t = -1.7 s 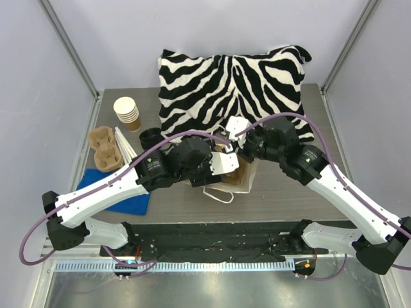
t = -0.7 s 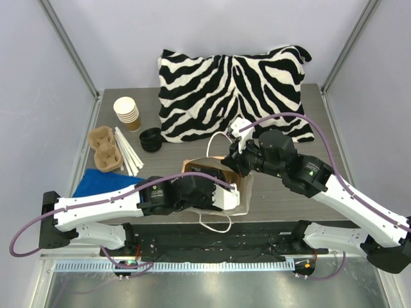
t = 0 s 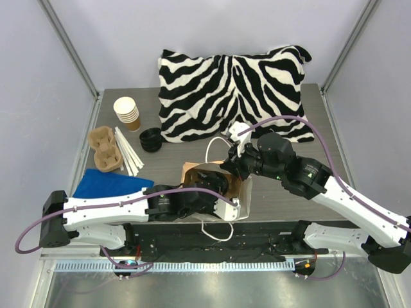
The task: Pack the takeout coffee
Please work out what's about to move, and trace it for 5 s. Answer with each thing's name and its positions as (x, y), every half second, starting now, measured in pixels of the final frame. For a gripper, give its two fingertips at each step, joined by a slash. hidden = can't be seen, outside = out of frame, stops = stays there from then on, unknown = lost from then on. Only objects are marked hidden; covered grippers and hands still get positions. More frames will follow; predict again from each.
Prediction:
brown paper bag: (216, 190) (216, 191) (215, 193) (216, 192) (219, 190) (223, 187) (226, 183) (224, 183) (222, 184) (219, 185) (218, 186)
robot's left gripper: (215, 176)/(213, 195) (221, 179)/(218, 197) (217, 178)/(215, 196) (219, 178)/(217, 196) (221, 178)/(218, 196) (224, 179)/(220, 196) (228, 177)/(225, 194) (227, 178)/(225, 196) (226, 179)/(223, 200) (225, 181)/(221, 203) (223, 183)/(219, 206)
robot's right gripper: (221, 164)/(222, 164) (220, 168)/(220, 168) (218, 169)/(218, 169) (218, 169)/(218, 169) (220, 167)/(221, 167) (225, 164)/(225, 164) (228, 159)/(229, 159) (226, 160)/(226, 160) (224, 162)/(224, 162) stops

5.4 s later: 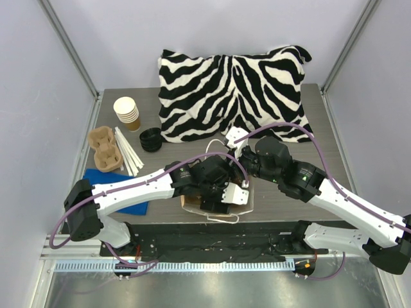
brown paper bag: (218, 186) (219, 184) (218, 181) (221, 179) (221, 179) (220, 179) (218, 178) stops
coffee cup with black lid: hidden hidden hidden hidden hidden hidden hidden hidden (220, 189) (223, 185) (225, 182)
robot's left gripper: (222, 184)/(218, 206) (222, 184)/(219, 202) (224, 182)/(222, 198) (227, 179)/(224, 197) (225, 177)/(222, 198) (224, 174)/(220, 197) (222, 173)/(218, 198) (222, 173)/(218, 197) (222, 168)/(219, 193) (223, 158)/(222, 184) (219, 148)/(221, 173)
robot's right gripper: (221, 163)/(221, 163) (220, 163)/(220, 162) (224, 159)/(224, 158) (227, 156)/(228, 155) (227, 153)/(227, 152) (225, 152)/(225, 151) (224, 151)/(224, 151) (225, 149)/(225, 149) (229, 149)/(229, 149) (231, 150)/(231, 149) (232, 147)/(232, 147)

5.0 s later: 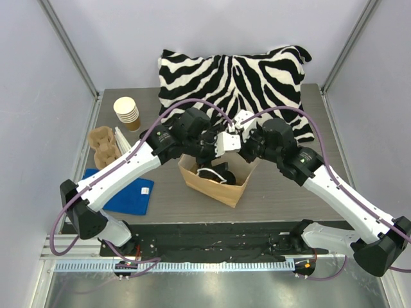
brown paper bag: (218, 176) (218, 175) (219, 173) (220, 172) (226, 167) (238, 161) (251, 155) stops
coffee cup with black lid: (225, 182) (226, 180) (227, 180) (228, 179) (233, 177) (243, 173) (253, 169) stops
robot's left gripper: (219, 148)/(221, 173) (217, 149)/(221, 173) (219, 144)/(222, 169) (216, 129)/(225, 151) (206, 104)/(225, 121) (166, 97)/(188, 99) (126, 142)/(145, 136) (131, 157)/(143, 153) (135, 152)/(143, 148) (137, 157)/(143, 153) (137, 155)/(141, 152)
robot's right gripper: (232, 147)/(233, 147) (234, 146)/(234, 146) (235, 146)/(235, 146) (236, 146)/(236, 146) (239, 145)/(239, 144) (256, 136)/(256, 136) (267, 135)/(269, 134) (264, 133)/(274, 128) (263, 131)/(280, 122) (265, 130)/(284, 119) (267, 128)/(285, 118)

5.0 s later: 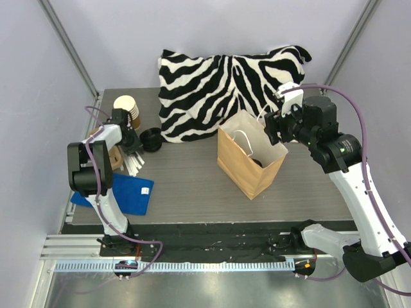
white wrapped straw: (130, 149) (130, 148) (129, 144) (126, 136) (121, 127) (156, 89) (214, 82) (222, 80) (231, 81) (247, 82) (257, 105)
robot's left gripper: (137, 155)/(142, 152) (138, 153)/(138, 153) (136, 153)/(136, 153) (133, 143)/(133, 143) (129, 136)/(129, 136) (150, 113)/(150, 113) (204, 112)/(204, 112) (212, 107)/(212, 107) (215, 107)/(215, 108) (182, 95)/(206, 108) (159, 100)/(185, 105)
robot's right gripper: (266, 129)/(284, 119) (269, 127)/(287, 117) (268, 128)/(288, 117) (267, 127)/(291, 114) (268, 126)/(293, 113) (266, 101)/(294, 88) (236, 70)/(256, 59) (232, 61)/(243, 54) (234, 58)/(234, 58) (245, 50)/(245, 50) (259, 78)/(259, 78)

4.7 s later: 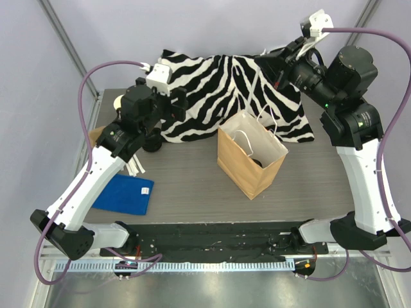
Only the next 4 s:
white wrapped straw: (255, 82) (259, 128) (255, 146) (249, 152) hidden hidden hidden hidden hidden
robot's left gripper: (162, 95)/(188, 102) (162, 104)/(187, 109) (158, 107)/(183, 110) (159, 111)/(183, 114) (159, 113)/(183, 116) (159, 115)/(181, 118) (150, 108)/(171, 108) (143, 131)/(163, 132) (131, 151)/(153, 155)
robot's right gripper: (257, 57)/(258, 57) (255, 96)/(255, 96) (249, 124)/(249, 124) (244, 132)/(246, 131) (237, 122)/(247, 116) (238, 122)/(248, 115) (255, 89)/(278, 82) (298, 115)/(321, 118) (294, 148)/(317, 147)

